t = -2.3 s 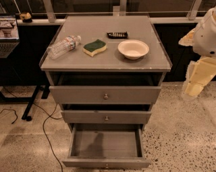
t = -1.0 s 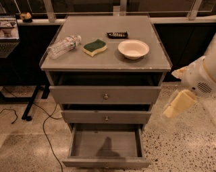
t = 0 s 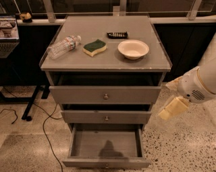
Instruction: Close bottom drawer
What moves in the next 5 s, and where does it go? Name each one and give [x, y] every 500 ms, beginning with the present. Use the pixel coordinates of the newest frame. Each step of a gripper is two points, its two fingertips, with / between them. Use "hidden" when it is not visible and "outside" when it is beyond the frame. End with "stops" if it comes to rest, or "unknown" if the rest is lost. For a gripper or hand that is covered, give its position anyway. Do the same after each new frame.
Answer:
robot gripper with yellow fingers: [160, 117]/[166, 85] [160, 107]/[161, 96] [160, 104]/[160, 100] [159, 107]/[158, 104] [154, 116]/[154, 113] [149, 125]/[149, 122] [146, 132]/[145, 129] [146, 134]/[145, 132] [145, 139]/[145, 137] [145, 146]/[145, 143] [145, 152]/[145, 149]

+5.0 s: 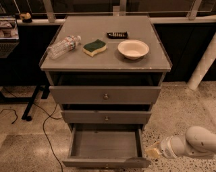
robot gripper with yellow fingers: [145, 152]/[145, 149] [143, 155]/[143, 153] [142, 157]/[142, 154] [143, 160]/[143, 157] [143, 162]/[143, 160] [142, 163]/[142, 161] [142, 164]/[142, 162] stops

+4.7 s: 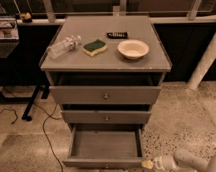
grey wooden drawer with knob: [107, 145] [107, 145] [107, 145] [107, 144] [107, 143] [107, 143] [106, 141] [107, 139] stops
robot gripper with yellow fingers: [141, 165]/[141, 163] [141, 165]/[141, 163] [139, 164]/[139, 162] [138, 162]/[138, 160] [137, 162]/[137, 160] [136, 162]/[136, 160] [134, 159]/[134, 157] [133, 157]/[133, 155] [135, 160]/[135, 158] stops

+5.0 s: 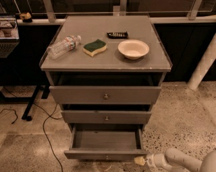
grey wooden drawer with knob: [107, 139] [107, 139] [107, 137] [107, 136] [107, 134] stops
robot gripper with yellow fingers: [134, 161]/[134, 159] [132, 159]/[132, 157] [131, 156]/[131, 154] [130, 154]/[130, 152] [129, 151]/[129, 149] [127, 147]/[127, 145] [126, 144]/[126, 142] [129, 149]/[129, 147] [132, 153]/[132, 152] [132, 154]/[132, 152] [130, 153]/[130, 151]

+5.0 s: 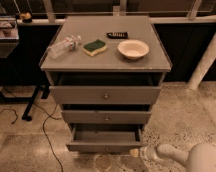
grey wooden drawer with knob: [107, 133] [107, 132] [107, 130] [107, 128] [107, 126] [107, 125] stops
robot gripper with yellow fingers: [130, 153]/[130, 151] [128, 149]/[128, 147] [126, 146]/[126, 144] [125, 144]/[125, 142] [122, 140]/[122, 139] [121, 140]/[121, 138] [122, 143]/[122, 141] [123, 142]/[123, 140] [124, 140]/[124, 139] [124, 138]/[124, 136] [125, 136]/[125, 134]

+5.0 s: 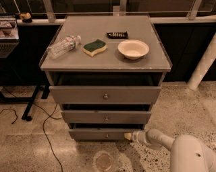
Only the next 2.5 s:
robot gripper with yellow fingers: [125, 136]/[125, 134] [125, 135]/[125, 133] [125, 134]/[125, 132] [125, 135]/[125, 133] [127, 138]/[127, 137] [124, 141]/[133, 139]

